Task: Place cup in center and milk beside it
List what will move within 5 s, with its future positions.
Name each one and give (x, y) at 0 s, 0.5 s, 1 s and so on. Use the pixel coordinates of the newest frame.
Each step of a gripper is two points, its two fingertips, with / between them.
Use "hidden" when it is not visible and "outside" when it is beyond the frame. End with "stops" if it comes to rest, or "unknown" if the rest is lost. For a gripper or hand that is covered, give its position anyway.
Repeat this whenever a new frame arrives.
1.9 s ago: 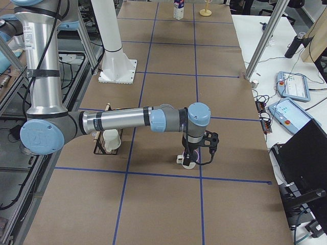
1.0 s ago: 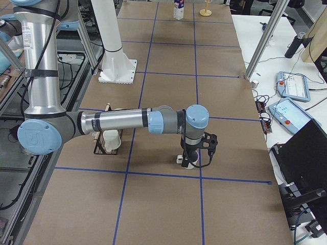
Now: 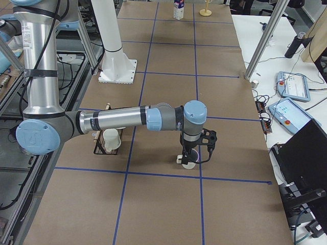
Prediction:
white mug with dark interior: (189, 160) (189, 160) (189, 160) (189, 160) (189, 160) (189, 160) (189, 160) (189, 160) (194, 148) (200, 125) (202, 99)
robot's right gripper: (188, 144)/(185, 161) (191, 141)/(188, 158) (195, 150)/(193, 167) (195, 148)/(193, 164) (193, 149)/(192, 165) (193, 152)/(192, 168) (190, 156)/(190, 171) (188, 163)/(188, 167) (196, 149)/(196, 150) (214, 116)/(214, 117) (213, 85)/(213, 86)

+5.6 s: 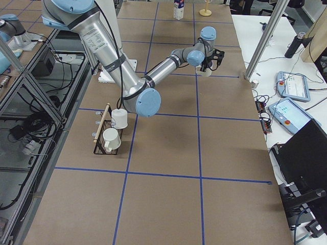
white mug with dark interior: (205, 69) (202, 69) (200, 69) (198, 72) (198, 73) (198, 73) (198, 73) hidden hidden hidden hidden
robot's left gripper: outside/(189, 2) outside/(189, 2) outside/(189, 2) outside/(189, 2) outside/(190, 2) outside/(191, 0) outside/(186, 1) outside/(182, 1) outside/(180, 2) stops
robot's right gripper: (203, 70)/(203, 71) (201, 69)/(201, 69) (199, 71)/(199, 72) (197, 74)/(197, 74) (197, 67)/(195, 73) (202, 59)/(198, 69) (207, 67)/(204, 78) (208, 81)/(205, 93) (202, 95)/(200, 108) (199, 101)/(197, 114) (198, 102)/(196, 115)

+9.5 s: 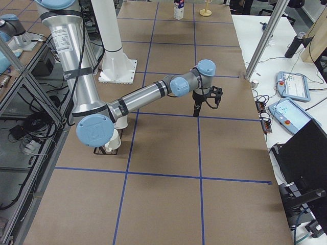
blue and white milk carton: (178, 9) (178, 9) (184, 6) (191, 10) (194, 25) (193, 44) (196, 54) (197, 59) stops
robot's left gripper: (184, 4)/(179, 7) (184, 5)/(179, 7) (188, 3)/(185, 5) outside/(195, 1) (198, 18)/(198, 20) (196, 37)/(197, 39) (198, 49)/(200, 52) (200, 52)/(201, 55) (199, 47)/(202, 52) (198, 36)/(199, 40) (195, 17)/(195, 21)
robot's right gripper: (198, 104)/(196, 116) (198, 104)/(195, 116) (198, 104)/(195, 116) (198, 104)/(195, 116) (198, 104)/(195, 116) (197, 104)/(196, 117) (197, 104)/(196, 117) (197, 104)/(195, 117) (198, 105)/(196, 117) (196, 111)/(194, 124) (204, 127)/(203, 141)

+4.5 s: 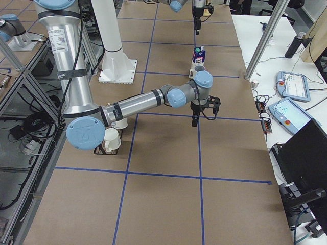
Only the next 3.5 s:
robot's left gripper: (198, 36)/(199, 40) (195, 17)/(195, 21) (189, 3)/(189, 7) (183, 1)/(183, 5) outside/(185, 4) outside/(185, 3) stops
robot's right gripper: (196, 111)/(194, 124) (204, 127)/(203, 141) (197, 137)/(196, 152) (191, 145)/(190, 161) (191, 148)/(188, 165) (189, 151)/(186, 167) stops

